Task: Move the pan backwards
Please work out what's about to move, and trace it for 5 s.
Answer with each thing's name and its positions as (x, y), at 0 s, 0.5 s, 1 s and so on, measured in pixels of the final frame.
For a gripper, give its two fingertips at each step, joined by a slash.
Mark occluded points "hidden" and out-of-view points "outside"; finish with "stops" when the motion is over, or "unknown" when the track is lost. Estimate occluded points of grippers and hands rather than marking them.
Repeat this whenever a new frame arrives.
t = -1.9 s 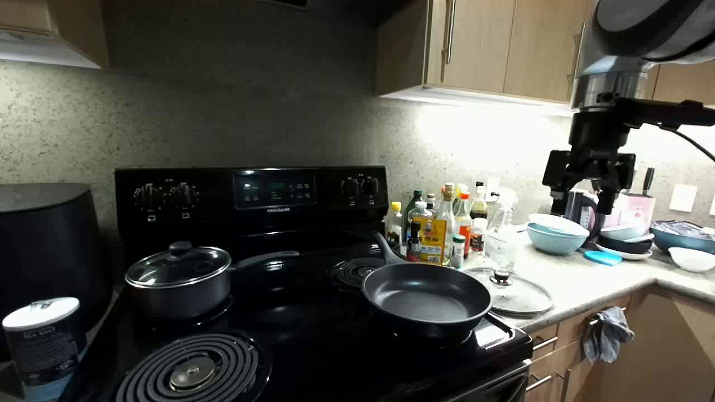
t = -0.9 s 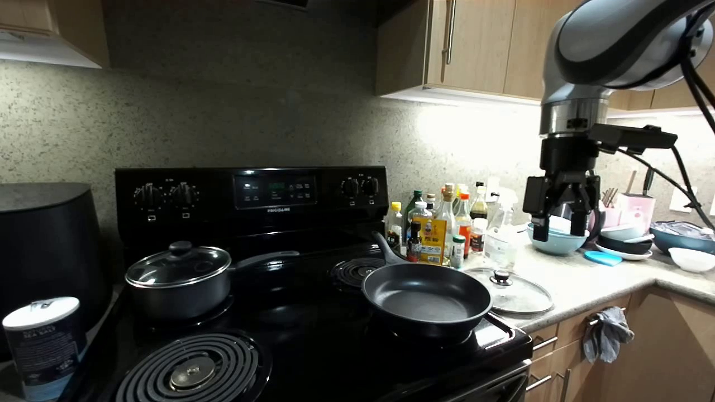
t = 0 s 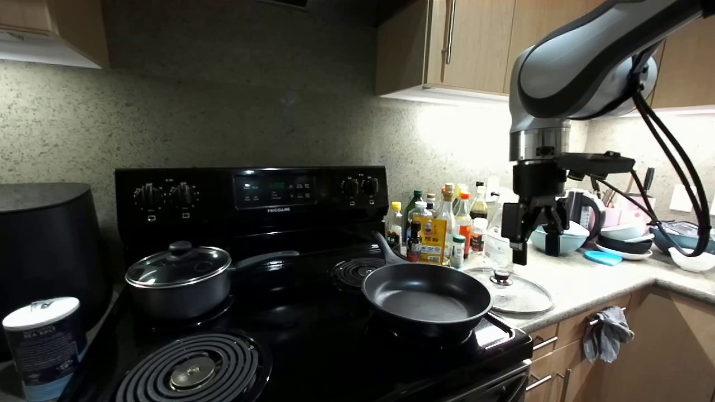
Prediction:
black frying pan: (425, 297) (425, 297) (425, 297) (425, 297) (425, 297) (425, 297) (424, 293) (419, 289) (416, 297) (412, 299) (409, 292)
gripper: (553, 256)/(522, 264) (527, 280)/(493, 288) (511, 291)/(478, 298) (511, 290)/(476, 297) (511, 292)/(477, 299) (500, 299)/(472, 304) (480, 287)/(469, 290) (463, 272)/(458, 274) (453, 276)/(450, 278) (454, 282)/(451, 284) (442, 263)/(440, 265)

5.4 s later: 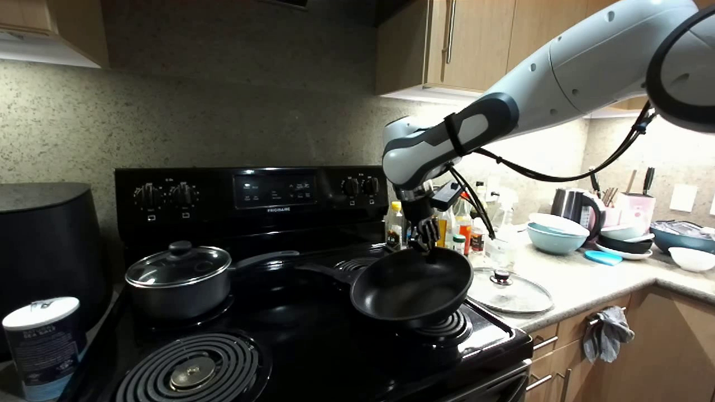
black frying pan: (407, 287) (406, 287) (405, 289) (403, 289) (402, 289) (403, 292) (403, 294) (403, 294) (403, 294) (400, 296) (391, 300)
gripper: (433, 259)/(432, 262) (431, 259)/(430, 261) (430, 262)/(429, 264) (432, 265)/(430, 267) (430, 263)/(428, 265) (431, 253)/(421, 263) (434, 247)/(417, 261) (436, 249)/(418, 265) (443, 250)/(425, 266) (442, 262)/(425, 279) (446, 287)/(431, 307)

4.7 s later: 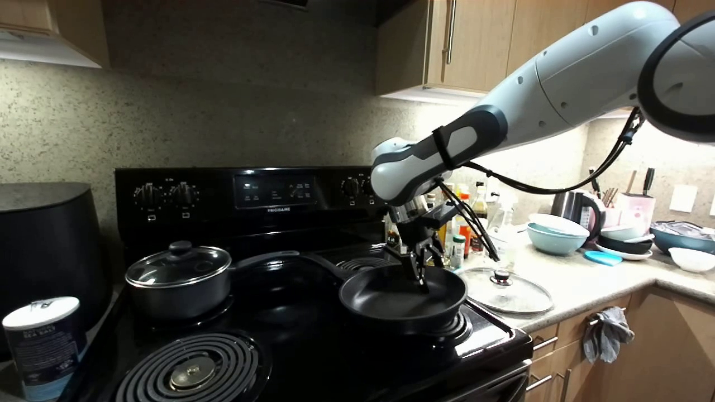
black frying pan: (399, 297) (387, 301) (385, 301) (390, 297) (379, 286) (374, 281) (377, 271) (380, 265) (378, 265) (375, 259) (373, 258)
gripper: (443, 273)/(426, 291) (447, 288)/(432, 309) (442, 288)/(430, 304) (428, 278)/(420, 284) (418, 263)/(412, 267) (413, 261)/(409, 264) (411, 249)/(408, 251) (406, 240)/(404, 242) (405, 239)/(403, 242) (401, 231)/(398, 233) (397, 227)/(395, 229)

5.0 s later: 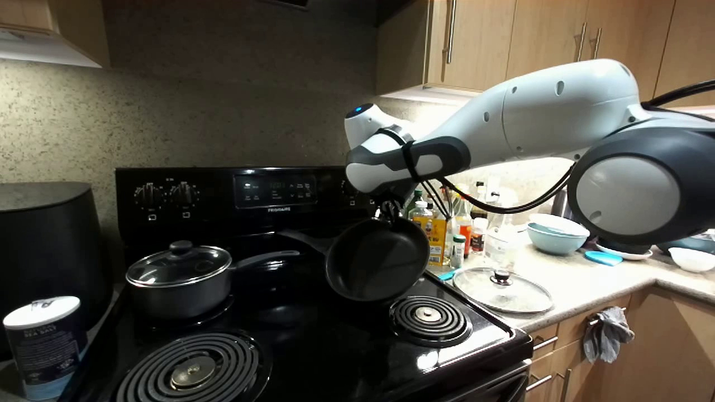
black frying pan: (373, 258) (373, 258) (375, 260) (376, 269) (378, 270) (379, 272) (380, 274) stops
gripper: (397, 227)/(395, 229) (397, 226)/(396, 229) (402, 230)/(400, 233) (408, 243)/(406, 246) (410, 244)/(407, 247) (412, 253)/(410, 255) (413, 256)/(411, 259) (419, 266)/(413, 273) (427, 270)/(416, 285) (410, 246)/(400, 258) (398, 217)/(388, 228)

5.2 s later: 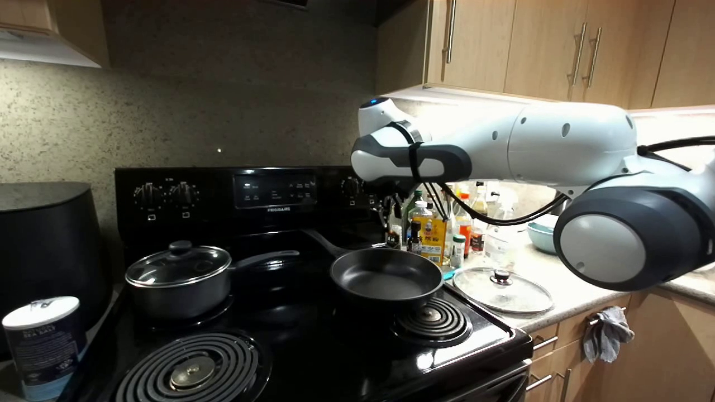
gripper: (400, 218)/(388, 231) (404, 221)/(389, 238) (406, 224)/(389, 241) (413, 239)/(397, 257) (423, 257)/(408, 276) (421, 255)/(405, 274) (402, 240)/(387, 259) (432, 252)/(417, 273) (436, 254)/(420, 275) (446, 260)/(428, 280) (454, 278)/(434, 291)

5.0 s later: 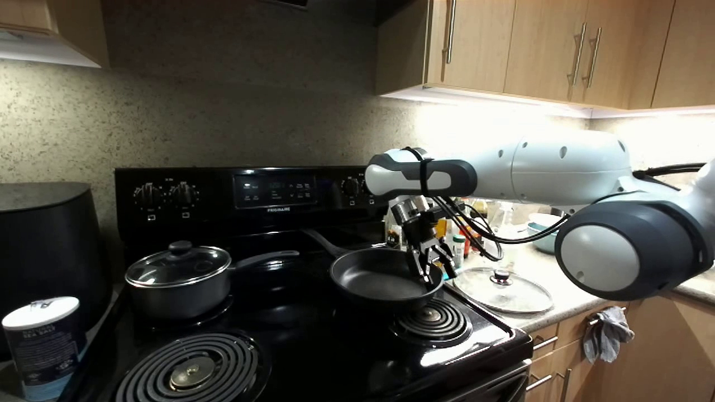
gripper: (454, 278)/(434, 291) (449, 281)/(435, 290) (439, 282)/(436, 284) (432, 273)/(432, 273) (429, 277)/(429, 277) (427, 280)/(427, 280) (427, 276)/(427, 276) (423, 268)/(423, 268) (424, 270)/(424, 270) (426, 265)/(426, 265) (428, 264)/(428, 264)

